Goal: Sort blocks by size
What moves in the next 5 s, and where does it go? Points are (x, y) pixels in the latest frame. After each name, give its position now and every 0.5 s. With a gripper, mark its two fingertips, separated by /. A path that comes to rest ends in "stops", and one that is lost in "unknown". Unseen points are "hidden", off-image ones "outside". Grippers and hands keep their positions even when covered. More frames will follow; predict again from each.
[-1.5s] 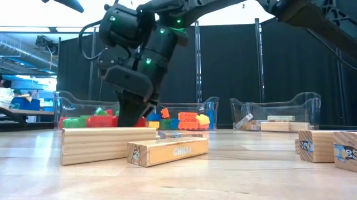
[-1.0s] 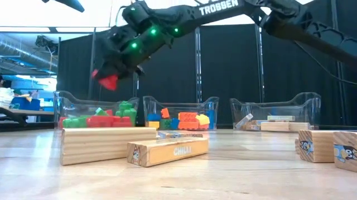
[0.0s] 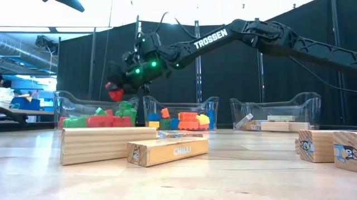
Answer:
red plastic block: (114, 92) (114, 100) (114, 108) (114, 113) stops
wooden block with blue label: (172, 136) (172, 136) (172, 136) (172, 136) (146, 136) (146, 136) (146, 136) (151, 135) (163, 133) (215, 77) (269, 91)
robot's right gripper: (108, 83)/(115, 86) (105, 80)/(117, 87) (139, 61)/(137, 71) (165, 100)/(149, 107) (164, 135)/(156, 133) (149, 116)/(147, 116) (142, 102)/(153, 104) (142, 125)/(156, 127) (151, 138)/(159, 139) (202, 80)/(206, 79) (262, 92)/(266, 91)

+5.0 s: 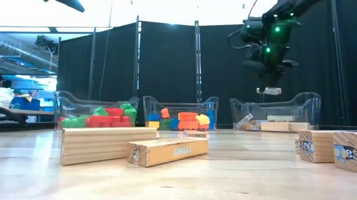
wooden block with blue label: (269, 91) (271, 102) (273, 114) (274, 121) (274, 121) (274, 121) (274, 121) (274, 121) (274, 121) (274, 121) hidden
wooden block with cartoon print: (195, 137) (195, 137) (195, 137) (195, 137) (194, 137) (193, 137) (197, 133) (195, 132) (233, 83) (289, 91) (284, 119)
robot's right gripper: (262, 92)/(266, 91) (241, 79)/(255, 84) (211, 74)/(206, 78) (196, 103)/(178, 99) (197, 131)/(176, 121) (202, 134)/(178, 125) (210, 142)/(186, 135) (195, 140)/(187, 137) (210, 87)/(208, 86) (272, 93)/(274, 92) (251, 81)/(262, 83)

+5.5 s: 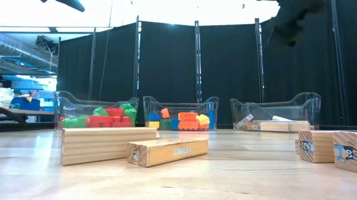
wooden block with blue dog picture: (327, 146) (327, 146) (327, 146) (330, 147) (329, 146) (327, 139) stops
robot's right gripper: (269, 30)/(264, 51) (306, 95)/(287, 108) (336, 99)/(302, 112) (336, 145)/(302, 147) (314, 149)/(312, 149) (269, 111)/(269, 111) outside outside outside outside outside

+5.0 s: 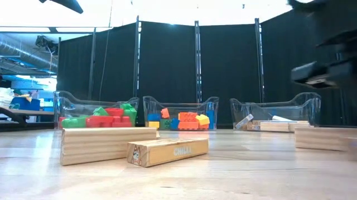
wooden block with blue dog picture: (327, 139) (267, 133) (260, 132) (258, 132) (258, 132) (258, 132) (251, 113) (253, 100) (278, 112) (294, 119) (294, 119)
wooden block with blue dog picture: (353, 148) (262, 129) (260, 92) (266, 104) (271, 119) (271, 119) (271, 119) (270, 120) (269, 122) stops
robot's right gripper: outside (276, 132)/(267, 129) (244, 81)/(245, 81) (262, 90)/(270, 88) (248, 80)/(255, 86) (248, 109)/(252, 111) (253, 141)/(254, 140) (248, 85)/(251, 85) (269, 88)/(278, 84) (269, 50)/(268, 64) outside

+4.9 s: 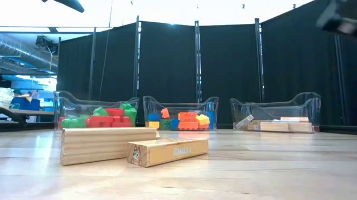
wooden block with pink label: hidden hidden hidden hidden hidden hidden hidden hidden hidden (288, 116) (268, 90)
robot's right gripper: outside outside outside outside outside (295, 106)/(293, 106) outside outside outside (278, 121)/(270, 118) (264, 93)/(267, 93)

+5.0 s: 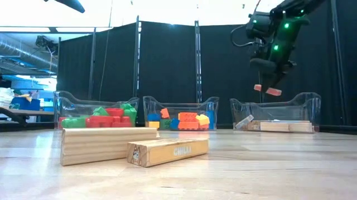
wooden block with pink label: (268, 90) (259, 119) (254, 119) stops
wooden block labelled CHILLI: (168, 152) (168, 152) (168, 152) (168, 152) (168, 149) (176, 138) (220, 101) (258, 98) (273, 118) stops
plain wooden block: (109, 144) (109, 144) (109, 144) (109, 144) (97, 139) (87, 134) stops
robot's right gripper: (264, 93)/(267, 93) (254, 99)/(267, 99) (205, 55)/(199, 69) (189, 67)/(162, 74) (188, 165)/(158, 152) (187, 161)/(178, 157) (217, 97)/(217, 95) (258, 95)/(262, 94) (231, 80)/(239, 84) (161, 49)/(162, 56) (99, 46)/(96, 52)

